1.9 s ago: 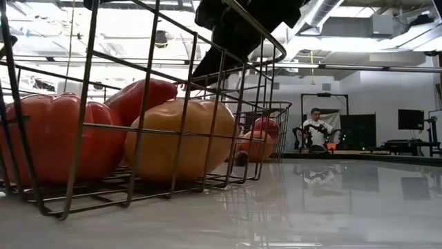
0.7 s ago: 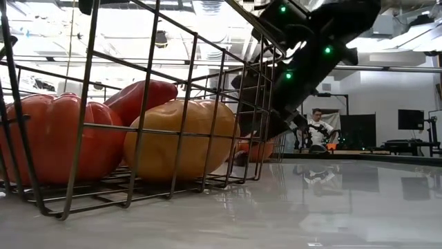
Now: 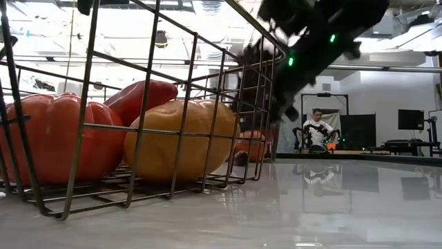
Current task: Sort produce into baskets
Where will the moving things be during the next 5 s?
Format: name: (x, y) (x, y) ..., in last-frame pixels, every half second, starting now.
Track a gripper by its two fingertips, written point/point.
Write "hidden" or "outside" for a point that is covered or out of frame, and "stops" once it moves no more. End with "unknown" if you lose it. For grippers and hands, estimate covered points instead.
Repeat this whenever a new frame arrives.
small dark purple eggplant: (239, 158) (239, 158) (239, 158) (239, 158) (238, 158) hidden hidden (211, 42) (230, 134) (236, 165) (236, 165)
robot's left gripper: (130, 3)/outside (130, 2)/outside (130, 2)/outside (129, 3)/outside (129, 5)/outside (129, 4)/outside outside outside (144, 5)/outside (157, 6)/outside outside
robot's right gripper: (225, 123)/(242, 132) (267, 108)/(282, 116) (293, 126)/(306, 136) (237, 143)/(253, 149) (225, 159)/(241, 160) (234, 158)/(239, 159) (243, 44)/(244, 55) (224, 25)/(226, 42) (236, 30)/(242, 66) (245, 77)/(250, 84) (245, 90)/(245, 95)

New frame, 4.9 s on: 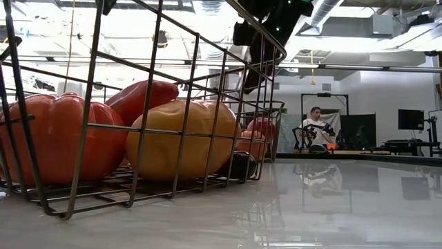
wire basket: (246, 132) (248, 132) (265, 128) (281, 125) (277, 126) (277, 126) (277, 126) (277, 126) (277, 126) (275, 126) (271, 126)
orange: (251, 146) (250, 146) (269, 145) (287, 145) stops
red apple: (262, 131) (263, 130) (287, 129) (310, 127) (305, 128) stops
robot's left gripper: outside outside outside outside (134, 11)/outside (140, 31)/(141, 17) (172, 55)/(177, 44) (195, 65)/(202, 54) (187, 62)/(194, 52) (179, 50)/(185, 40) (176, 49)/(183, 39)
robot's right gripper: (246, 88)/(247, 92) (259, 110)/(258, 113) (301, 112)/(290, 116) (320, 96)/(308, 103) (271, 67)/(269, 83) (248, 94)/(254, 101) (244, 90)/(256, 97) (250, 98)/(262, 105) (233, 118)/(245, 124) (228, 127)/(239, 133) (223, 131)/(237, 138)

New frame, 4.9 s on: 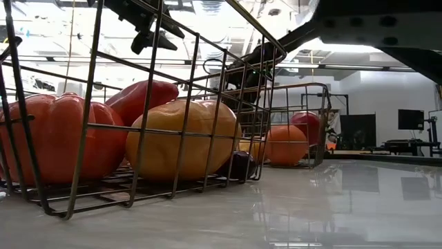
round dark plum: hidden hidden hidden hidden hidden hidden (276, 116) (268, 88) (250, 96) (239, 128) (235, 142)
robot's left gripper: (177, 49)/(184, 38) (175, 52)/(181, 42) (174, 51)/(180, 41) (174, 51)/(180, 40) (174, 51)/(180, 40) (173, 51)/(180, 41) (173, 51)/(180, 41) (173, 52)/(180, 42) (164, 36)/(171, 25) (158, 21)/(162, 8) outside
robot's right gripper: (222, 130)/(234, 137) (229, 135)/(244, 137) (243, 138)/(255, 139) (258, 145)/(268, 146) (273, 144)/(282, 146) (279, 143)/(285, 145) (275, 121)/(282, 123) (263, 78)/(270, 88) (250, 49)/(254, 66) (252, 51)/(258, 67) (243, 19)/(251, 32)

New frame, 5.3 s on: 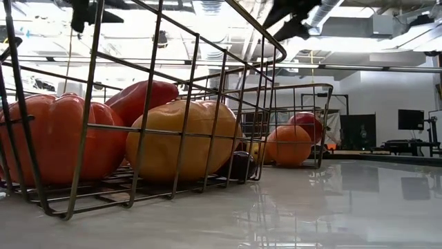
robot's left gripper: (124, 21)/(130, 10) (119, 33)/(127, 24) (115, 29)/(124, 20) (116, 32)/(125, 24) (110, 52)/(119, 46) (96, 69)/(105, 66) stops
robot's right gripper: (259, 31)/(268, 45) (291, 52)/(300, 67) (322, 56)/(329, 71) (335, 62)/(343, 78) (337, 62)/(345, 79) (345, 43)/(347, 63) (367, 13)/(359, 40) (367, 37)/(363, 61) (359, 59)/(363, 75) (340, 69)/(342, 87) (342, 63)/(339, 77)

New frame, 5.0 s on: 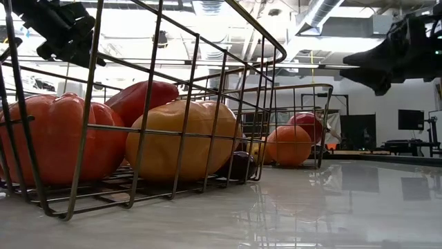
robot's left gripper: (96, 69)/(105, 66) (96, 69)/(105, 66) (96, 69)/(105, 66) (96, 69)/(105, 66) (119, 70)/(123, 57) (134, 65)/(132, 50) (132, 69)/(127, 60) (123, 108)/(118, 104) stops

